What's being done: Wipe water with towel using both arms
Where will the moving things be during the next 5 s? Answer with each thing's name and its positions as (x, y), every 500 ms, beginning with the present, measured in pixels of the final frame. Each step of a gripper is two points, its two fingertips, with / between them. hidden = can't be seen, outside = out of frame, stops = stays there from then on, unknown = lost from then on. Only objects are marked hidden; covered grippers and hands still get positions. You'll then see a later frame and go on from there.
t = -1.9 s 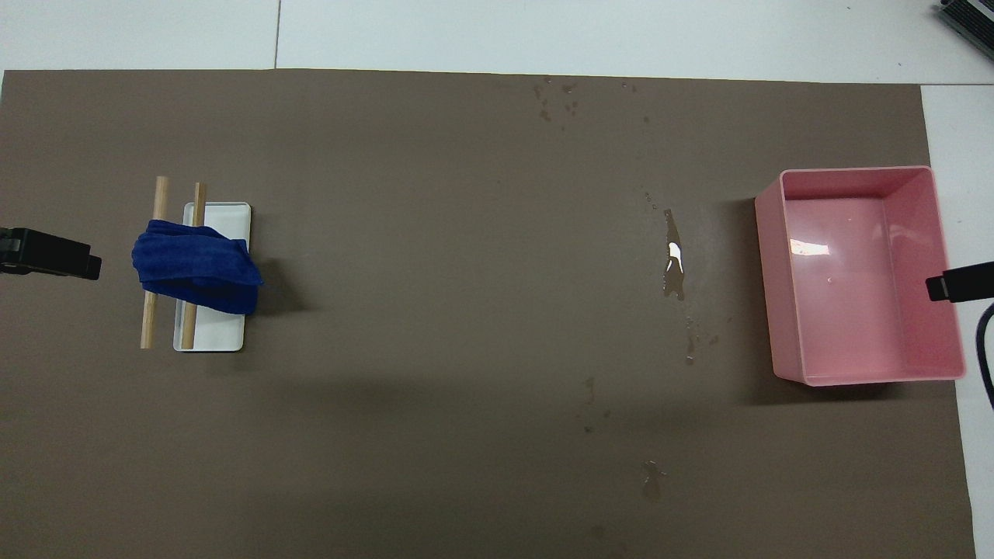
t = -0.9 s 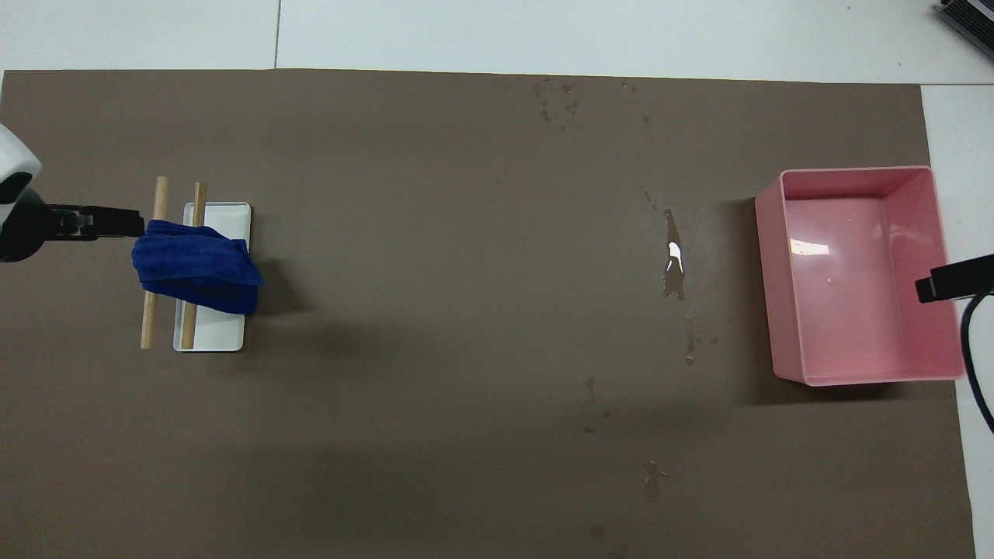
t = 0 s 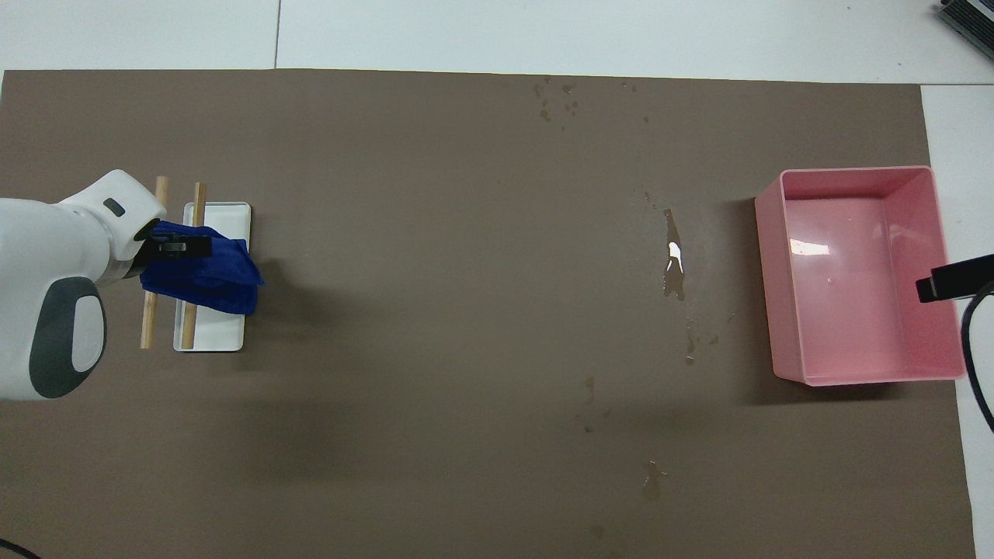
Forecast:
blue towel: (197, 267) (199, 264) (195, 262) (191, 257) (247, 246) (356, 234) (477, 240) (573, 245) (629, 266) (641, 255) (643, 264)
robot's left gripper: (201, 243)/(136, 244) (168, 241)/(145, 242) (163, 240)/(141, 240) (151, 233)/(138, 236) (194, 221)/(187, 232) (315, 217)/(314, 232) (450, 216)/(452, 232) (546, 236)/(549, 252) (603, 259)/(607, 276) (620, 246)/(625, 263) (626, 248)/(630, 265)
robot's right gripper: outside/(928, 292) outside/(928, 292) outside/(928, 292) outside/(928, 292) outside/(924, 292) (940, 281)/(857, 298) (837, 266)/(759, 279) (779, 284)/(716, 244) (704, 269)/(685, 184) (653, 297)/(647, 211) (643, 300)/(639, 231)

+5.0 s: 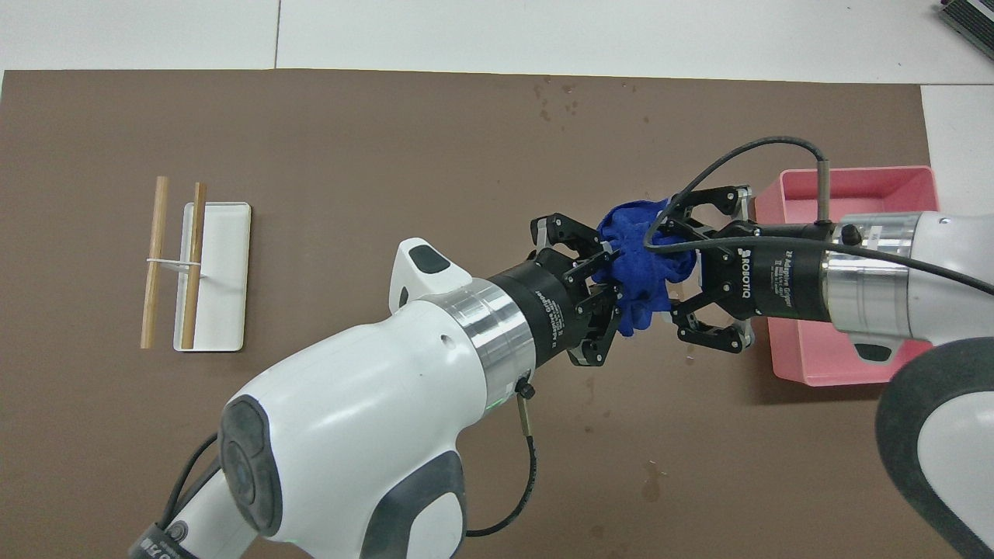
blue towel: (643, 264) (639, 280) (650, 313) (696, 338) (707, 332) (684, 313) (689, 278) (694, 239) (679, 216) (658, 211) (649, 211)
robot's left gripper: (626, 248)/(630, 265) (626, 248)/(633, 272) (513, 164)/(539, 248) (404, 183)/(377, 256) (315, 229)/(250, 265) (186, 273)/(104, 272) (181, 259)/(98, 252) (149, 246)/(62, 239) (129, 259)/(43, 254) stops
robot's right gripper: (643, 300)/(639, 231) (639, 279)/(634, 254) (658, 329)/(646, 317) (712, 341)/(696, 339) (725, 335)/(710, 340) (685, 314)/(673, 318) (694, 282)/(682, 287) (700, 240)/(689, 246) (686, 210)/(674, 216) (627, 210)/(615, 212) (664, 205)/(653, 208)

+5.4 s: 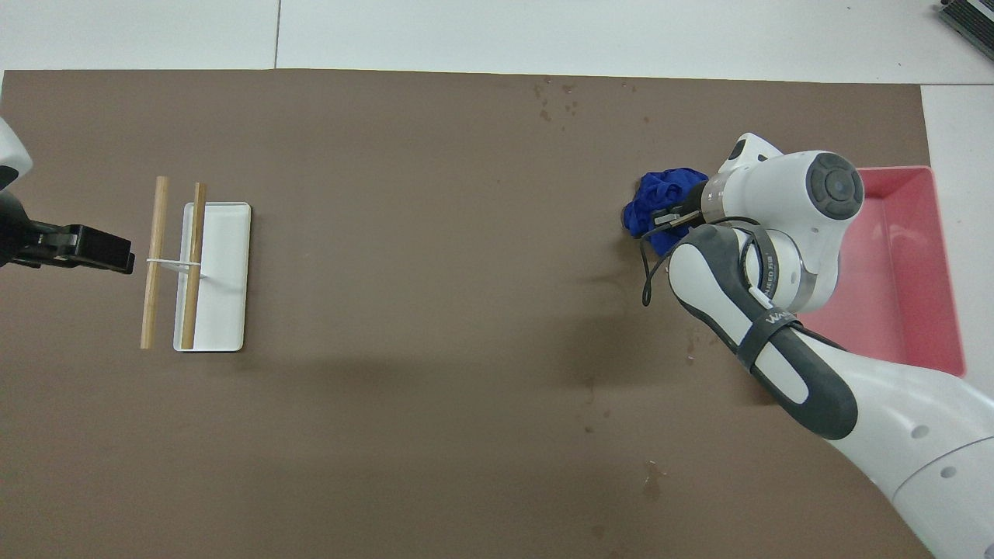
blue towel: (666, 210) (676, 247) (705, 295) (695, 318) (682, 323) (746, 296) (898, 290) (926, 277) (888, 277) (847, 293) (850, 301)
robot's right gripper: (670, 213)/(659, 216) (683, 258)/(672, 261) (714, 305)/(703, 307) (711, 325)/(699, 325) (681, 323)/(668, 321) (746, 294)/(730, 294) (928, 293)/(911, 298) (946, 263)/(930, 270) (915, 275)/(901, 281) (937, 265)/(891, 284) (978, 232)/(910, 264)

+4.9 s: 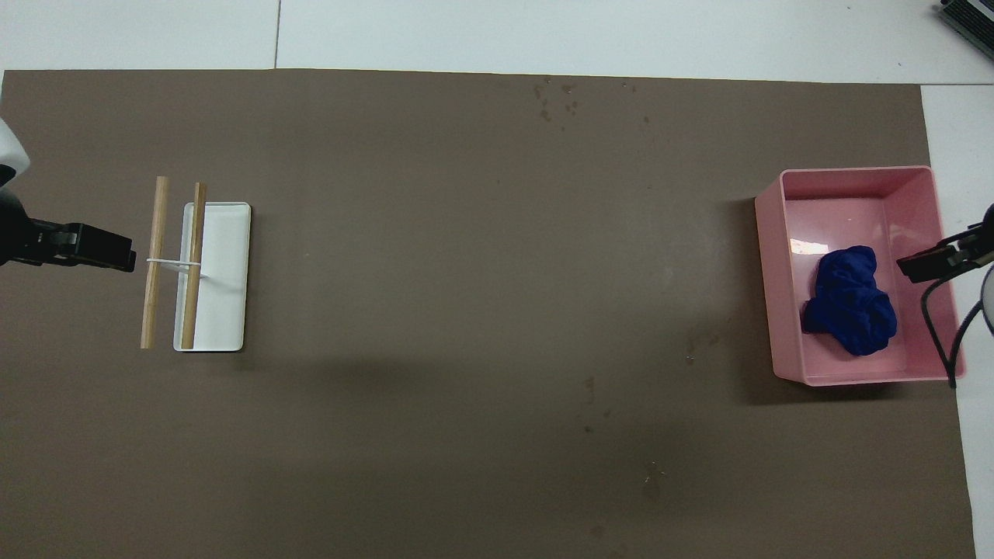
robot's right gripper: (976, 234)/(908, 266) outside/(933, 273) (987, 273)/(908, 306) (945, 278)/(857, 304) (959, 261)/(873, 285) (957, 256)/(872, 277) (973, 247)/(887, 266) (992, 246)/(909, 269) (985, 239)/(899, 257) (977, 237)/(892, 254) (962, 237)/(877, 256)

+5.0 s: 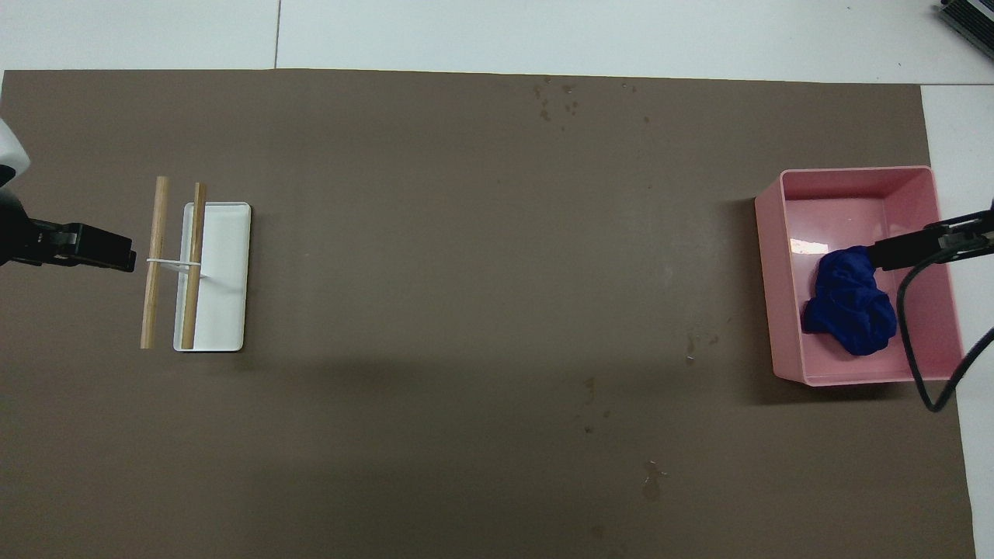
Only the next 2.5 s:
robot's right gripper: (962, 237)/(877, 256) (967, 238)/(883, 257) (971, 240)/(886, 257) (983, 241)/(898, 257) (976, 241)/(891, 257) (975, 241)/(890, 257)

